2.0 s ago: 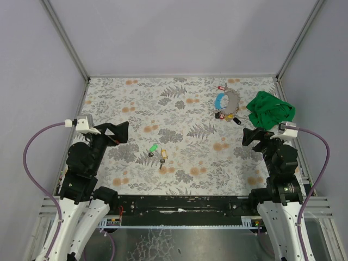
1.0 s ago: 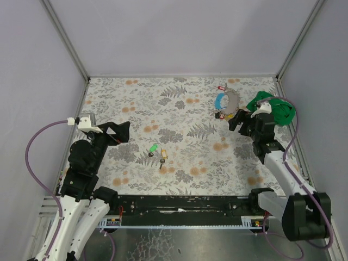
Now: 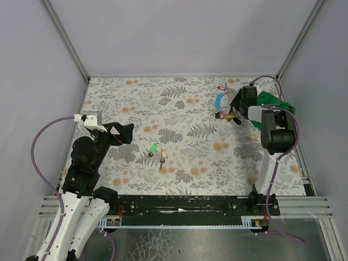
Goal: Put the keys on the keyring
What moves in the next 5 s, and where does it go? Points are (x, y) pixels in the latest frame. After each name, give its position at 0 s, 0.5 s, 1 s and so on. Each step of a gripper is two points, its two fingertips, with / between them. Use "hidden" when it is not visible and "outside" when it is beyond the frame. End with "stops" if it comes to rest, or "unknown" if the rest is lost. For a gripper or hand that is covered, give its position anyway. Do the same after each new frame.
large metal keyring with blue handle and tagged keys: (227, 103) (220, 102) (205, 113) (199, 123) (195, 131) (194, 134) (194, 136) (193, 135) (190, 133) (185, 127) (183, 123)
robot's left gripper: (115, 123)/(134, 124) (120, 124)/(138, 126) (133, 127)/(148, 129) (155, 136)/(164, 134) (178, 137)/(184, 133) (188, 137)/(192, 131) (194, 134)/(196, 129) (195, 131)/(195, 130) (191, 129)/(191, 129) (188, 123)/(188, 123) (186, 122)/(186, 122)
robot's right gripper: (233, 103)/(240, 107) (228, 106)/(229, 107) (217, 112)/(217, 112) (209, 117)/(209, 117) (204, 124)/(204, 124) (202, 128)/(202, 128) (201, 129)/(201, 129) (203, 130)/(204, 130) (205, 135)/(212, 132) (203, 143)/(214, 135) (199, 144)/(207, 134)

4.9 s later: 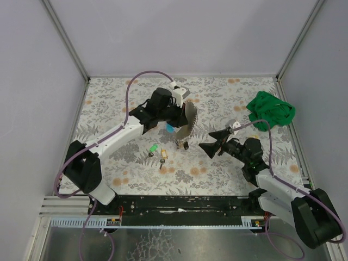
robot's left gripper: (187, 121)/(187, 121) (183, 126)/(183, 126) (185, 128)/(185, 128) (186, 128)/(186, 128) stops
robot's right gripper: (199, 144)/(208, 133) (190, 150)/(195, 140) (188, 148)/(190, 144) (188, 144)/(189, 142) (187, 143)/(188, 141) stops

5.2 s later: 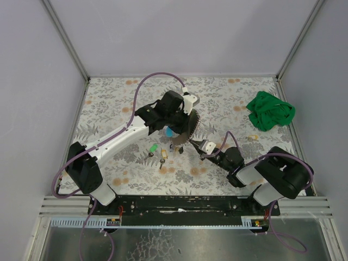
large metal keyring with blue handle and tagged keys: (183, 127) (182, 133) (187, 143) (188, 147) (186, 147) (185, 148) stops
robot's left gripper: (188, 129)/(188, 130) (186, 133)/(187, 134) (179, 140)/(183, 141) (177, 139)/(182, 148) (178, 143)/(182, 154) (183, 149)/(184, 155) (185, 149)/(185, 153) stops
robot's right gripper: (189, 140)/(189, 140) (192, 144)/(192, 144) (193, 142)/(193, 142) (193, 148)/(193, 148) (187, 150)/(187, 150) stops

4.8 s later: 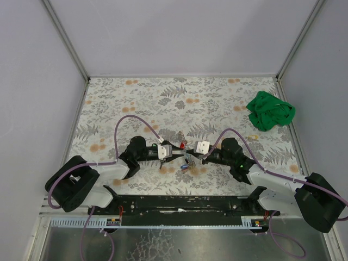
robot's right gripper: (186, 151)/(186, 151) (185, 152)/(185, 152) (186, 152)/(187, 147) (190, 150)/(193, 144) (188, 149)/(189, 144) (183, 143)/(185, 138) (191, 146)/(194, 139) (189, 155)/(190, 150) (188, 150)/(188, 148) (193, 144)/(195, 140) (189, 150)/(191, 146)

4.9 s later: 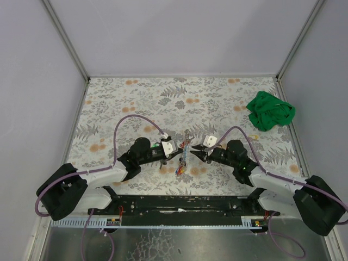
robot's right gripper: (190, 151)/(191, 147) (185, 146)/(186, 144) (185, 146)/(186, 144) (184, 146)/(185, 143) (182, 147)/(183, 145) (185, 147)/(185, 147) (187, 146)/(187, 146) (188, 147)/(188, 147) stops

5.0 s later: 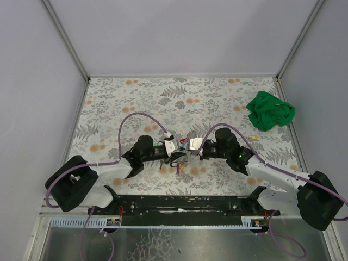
large metal keyring with blue handle and tagged keys: (184, 150) (184, 150) (184, 150) (182, 150) (181, 151) (177, 152) stops
robot's right gripper: (188, 149)/(188, 149) (187, 150)/(187, 150) (187, 151)/(187, 150) (190, 149)/(192, 144) (188, 155)/(190, 147) (189, 153)/(191, 148) (201, 139)/(207, 134) (235, 132)/(245, 132) (242, 130)/(249, 130) (244, 136)/(250, 134) (246, 136)/(251, 135)

